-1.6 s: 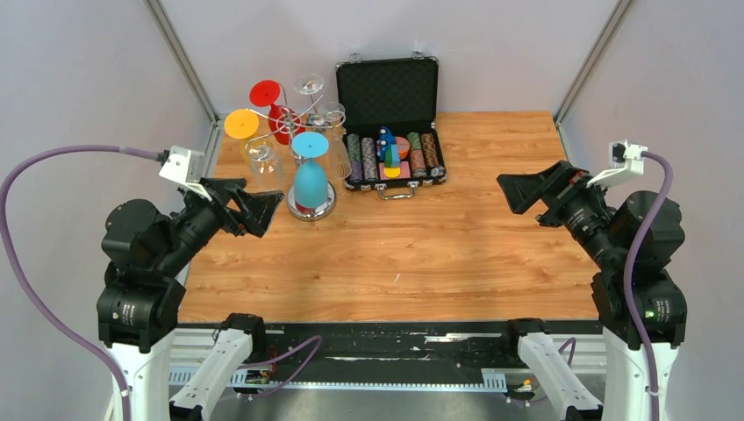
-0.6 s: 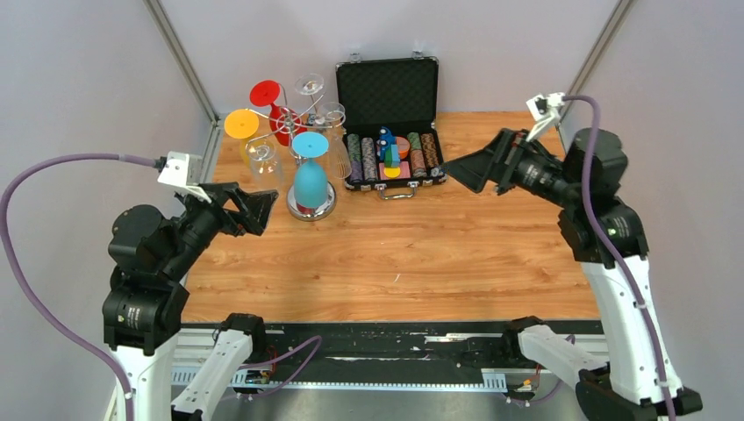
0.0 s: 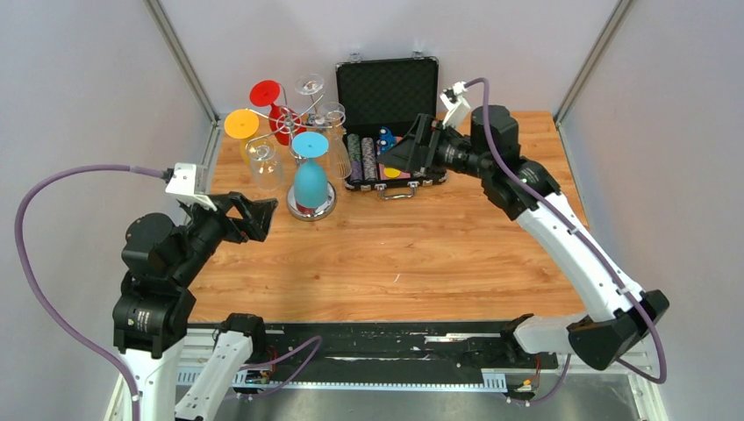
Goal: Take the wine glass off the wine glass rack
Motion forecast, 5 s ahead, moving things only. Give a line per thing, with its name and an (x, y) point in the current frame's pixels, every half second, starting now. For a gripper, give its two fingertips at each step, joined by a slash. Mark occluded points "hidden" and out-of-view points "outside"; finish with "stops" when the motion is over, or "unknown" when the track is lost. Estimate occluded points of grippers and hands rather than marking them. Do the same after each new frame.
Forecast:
robot's left gripper: (238, 193)/(275, 198) (242, 206)/(278, 211) (248, 212)/(281, 223) (252, 215)/(285, 228) stops
robot's right gripper: (379, 156)/(399, 160) (362, 138)/(373, 147) (343, 141)/(349, 150) (329, 140)/(335, 149) (321, 141)/(325, 148) (318, 143)/(321, 147) (317, 143)/(318, 144) (317, 142)/(317, 143) (317, 144)/(317, 145) (309, 151)/(309, 151) (304, 146)/(304, 146)

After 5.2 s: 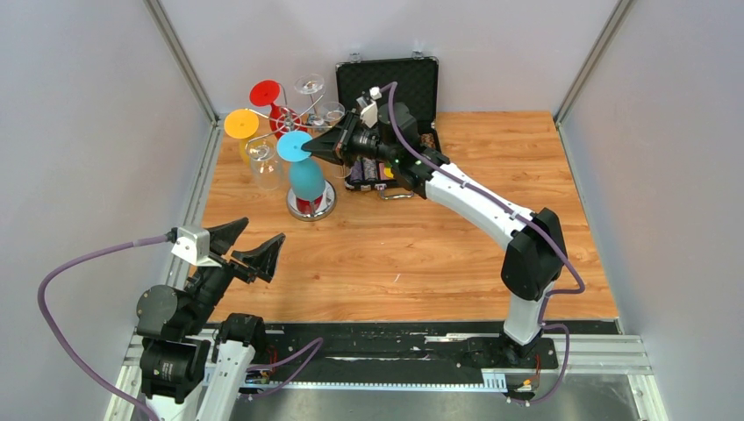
blue plastic wine glass: (302, 167) (313, 168) (325, 168) (336, 169) (358, 181) (385, 198) (372, 216) (357, 225) (349, 224) stops
robot's left gripper: (247, 218)/(281, 232) (247, 218)/(281, 231) (246, 217)/(280, 231) (244, 218)/(279, 230) (246, 216)/(279, 227) (293, 219)/(313, 229) (313, 229)/(322, 234) (338, 245)/(344, 247) (350, 254)/(357, 257) (354, 255)/(359, 258) (358, 257)/(360, 258)
robot's right gripper: (304, 145)/(305, 145) (309, 136)/(310, 137) (322, 135)/(322, 135) (338, 147)/(338, 148) (365, 173)/(366, 173) (391, 205)/(391, 205) (385, 246)/(386, 245) (368, 274)/(368, 272) (358, 280)/(358, 279) (353, 279)/(354, 277) (350, 275)/(350, 274)

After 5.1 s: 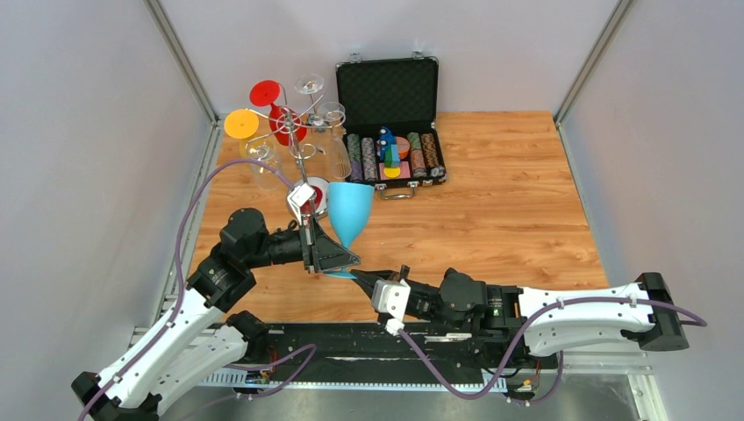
blue plastic wine glass: (349, 219) (351, 224) (348, 240) (338, 261) (333, 274) (330, 280) (332, 285) (353, 277) (414, 210) (471, 174) (485, 164)
robot's left gripper: (359, 258)/(360, 258) (357, 263)/(358, 263) (345, 277)/(346, 278) (332, 297)/(333, 298) (327, 308)/(327, 311) (326, 312)/(325, 314) (325, 310)/(325, 319) (319, 282)/(327, 314) (309, 258)/(325, 288) (302, 255)/(320, 283) (303, 253)/(322, 280)
robot's right gripper: (350, 275)/(351, 274) (358, 282)/(363, 262) (368, 266)/(378, 237) (366, 274)/(371, 240) (361, 293)/(358, 259) (346, 295)/(343, 279) (344, 293)/(343, 292) (363, 286)/(363, 285) (413, 208)/(414, 208) (462, 165)/(463, 165) (489, 144)/(490, 144)

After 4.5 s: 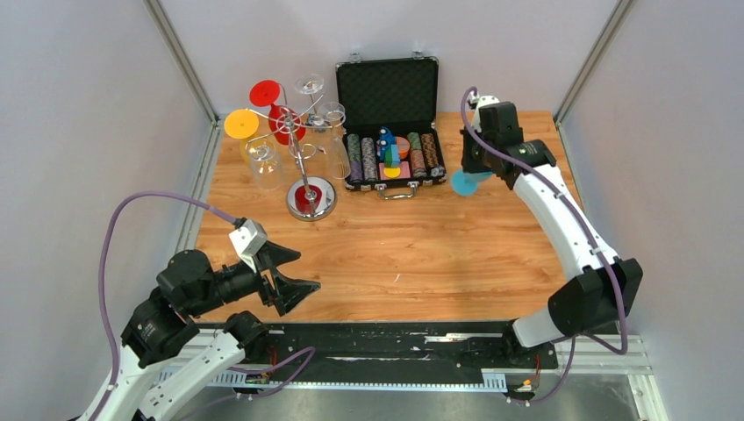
blue plastic wine glass: (474, 172) (486, 164) (498, 155) stops
robot's left gripper: (302, 254)/(320, 282) (303, 253)/(322, 279) (302, 252)/(322, 279) (302, 252)/(322, 278) (302, 252)/(322, 278) (301, 251)/(321, 276) (296, 248)/(318, 271) stops
robot's right gripper: (465, 161)/(466, 161) (490, 143)/(491, 143) (493, 139)/(494, 139) (496, 144)/(497, 144) (492, 143)/(499, 144) (487, 126)/(504, 129) (433, 105)/(455, 104) (391, 109)/(408, 109) (362, 105)/(376, 111) (345, 104)/(357, 111) (334, 102)/(342, 108)

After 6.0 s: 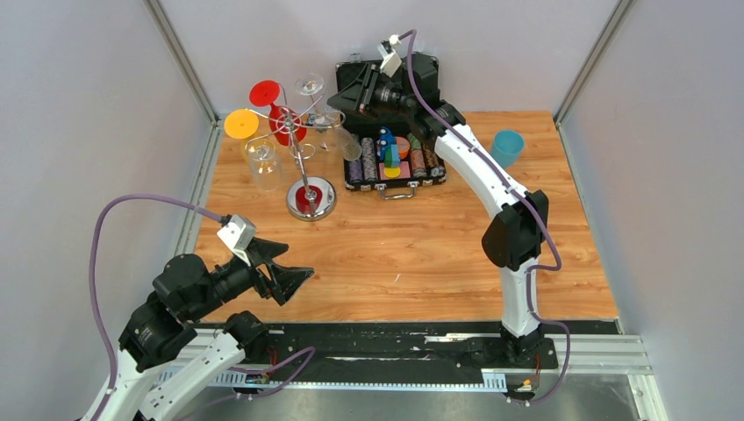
clear champagne flute: (341, 134) (339, 132) (339, 132) (345, 135) (342, 139) (333, 136) (326, 130) (334, 127) (351, 125) (372, 143) (392, 180)
robot's right gripper: (330, 100)/(333, 102) (331, 102)/(332, 103) (332, 102)/(333, 103) (343, 104)/(343, 104) (343, 106)/(344, 107) (330, 102)/(330, 103) (325, 98)/(326, 99) (340, 88)/(340, 89) (352, 89)/(352, 90) (378, 114)/(378, 114) (396, 161)/(396, 161)

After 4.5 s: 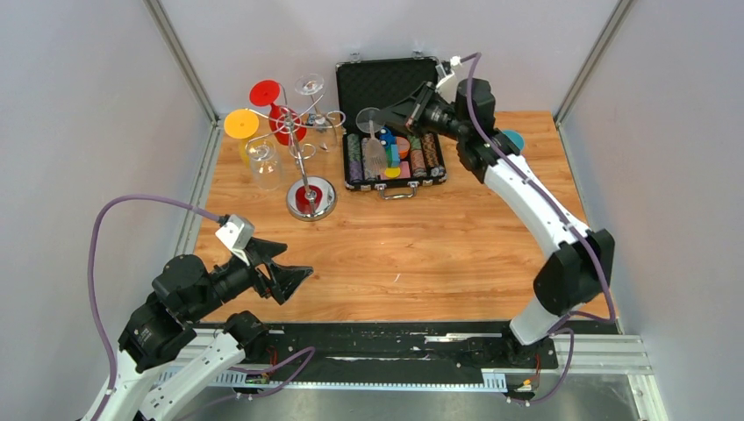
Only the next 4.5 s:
clear champagne flute: (372, 143) (392, 180) (402, 213) (384, 229) (349, 232) (322, 231) (318, 226) (323, 218) (328, 217) (334, 222)
robot's left gripper: (288, 245)/(312, 266) (297, 249)/(319, 265) (315, 250)/(331, 254) (329, 250)/(336, 244) (337, 250)/(338, 240) (339, 254)/(339, 245) (341, 258)/(340, 252) (341, 259)/(341, 257) (341, 259)/(341, 259) (343, 268)/(343, 268)
robot's right gripper: (377, 113)/(378, 114) (395, 159)/(396, 160) (408, 205)/(408, 204) (396, 238)/(396, 237) (367, 265)/(367, 264) (342, 282)/(342, 281) (331, 286)/(331, 285) (330, 280)/(330, 278) (337, 285)/(337, 281) (363, 292)/(365, 267)

